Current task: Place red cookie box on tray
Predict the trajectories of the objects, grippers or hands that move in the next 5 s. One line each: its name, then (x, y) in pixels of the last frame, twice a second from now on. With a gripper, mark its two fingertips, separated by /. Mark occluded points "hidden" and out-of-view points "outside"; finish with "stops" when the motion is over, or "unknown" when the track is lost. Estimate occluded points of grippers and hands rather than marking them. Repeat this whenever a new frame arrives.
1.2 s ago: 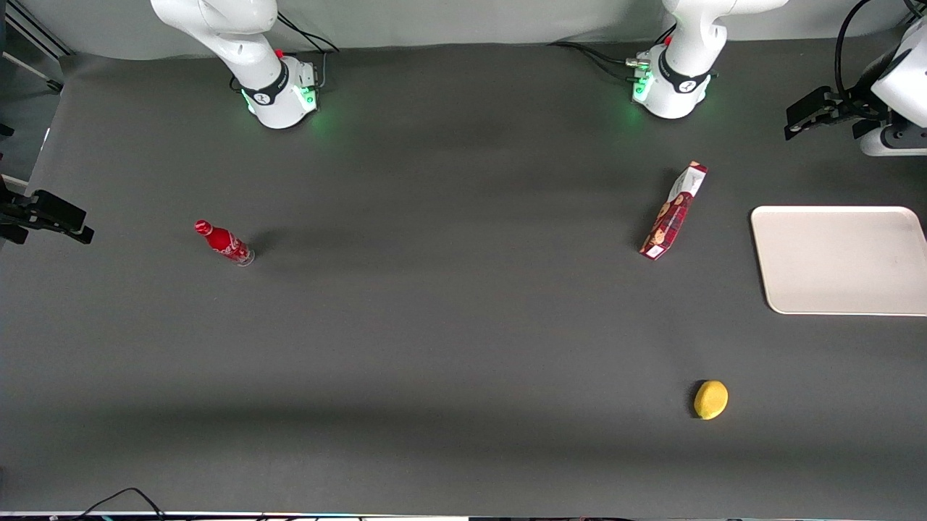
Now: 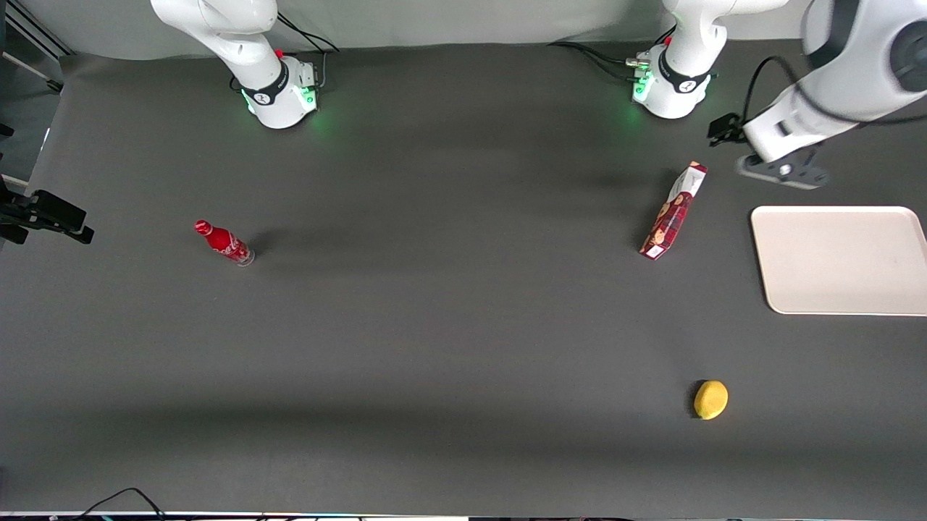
red cookie box: (674, 211) (674, 211) (674, 211) (685, 203) (743, 174) (823, 136) hidden hidden (925, 249) stops
gripper: (713, 143)/(761, 152) (673, 187)/(711, 199) (654, 212)/(688, 223) (666, 215)/(674, 218) (712, 191)/(719, 193) (892, 135)/(903, 135) outside outside outside (922, 254)/outside outside

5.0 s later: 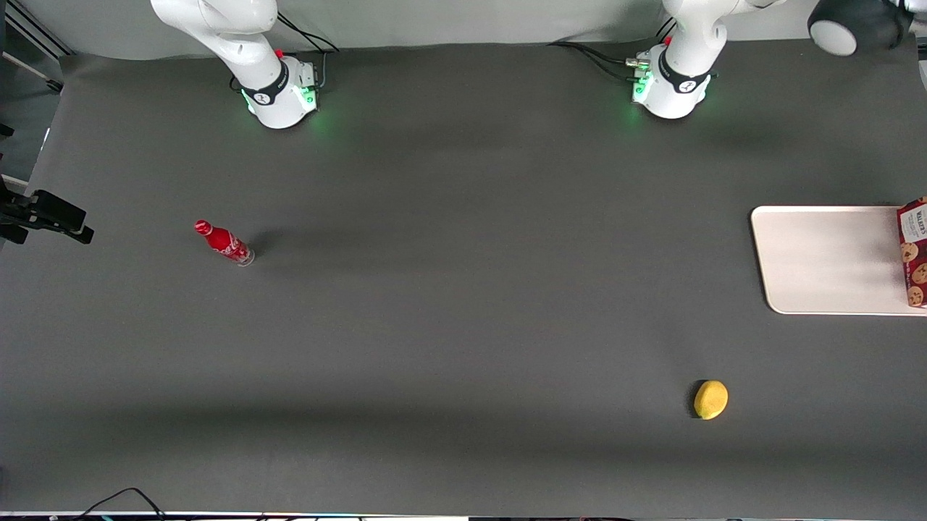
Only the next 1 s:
gripper: outside outside (891, 143)/outside

